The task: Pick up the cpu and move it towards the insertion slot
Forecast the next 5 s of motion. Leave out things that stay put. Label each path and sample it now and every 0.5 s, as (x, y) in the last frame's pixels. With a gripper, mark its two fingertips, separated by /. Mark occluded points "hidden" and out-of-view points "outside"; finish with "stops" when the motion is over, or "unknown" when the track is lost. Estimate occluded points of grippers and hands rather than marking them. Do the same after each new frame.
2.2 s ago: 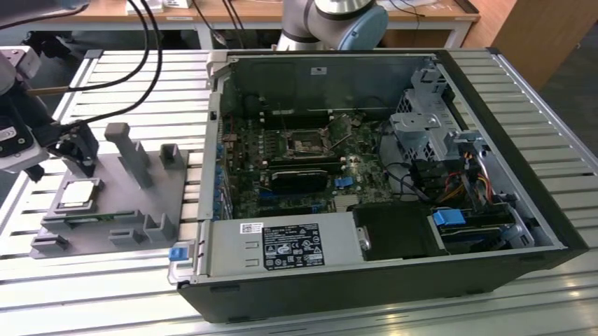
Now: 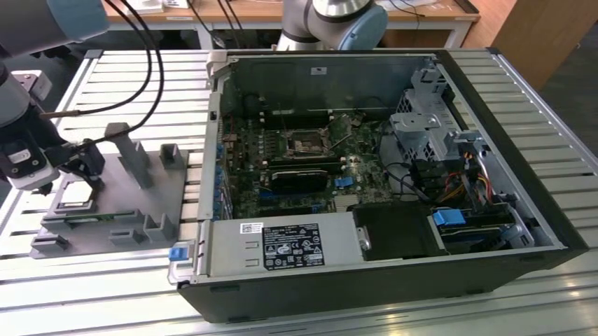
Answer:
gripper: (94, 186)/(50, 189) (96, 188)/(52, 191) (97, 190)/(53, 193) (95, 191)/(56, 194) (95, 192)/(56, 195) (95, 193)/(57, 196) (94, 194)/(61, 196) stops

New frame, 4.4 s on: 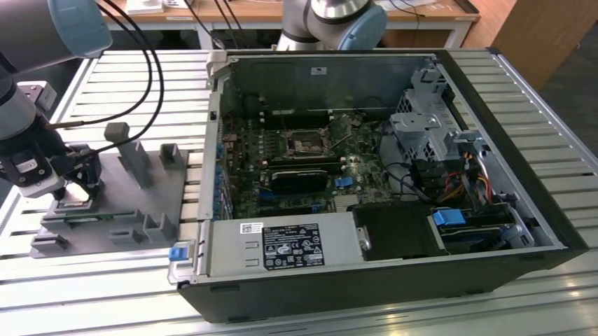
silver square CPU: (78, 193) (77, 193) (76, 192) (75, 191) (75, 190) (73, 189) (72, 188) (71, 187) (69, 185) stops
gripper: (91, 193)/(63, 195) (91, 193)/(64, 195) (91, 193)/(63, 195) (91, 192)/(62, 194) (89, 191)/(61, 193) (88, 189)/(60, 191) (88, 188)/(59, 190) (87, 187)/(58, 189) stops

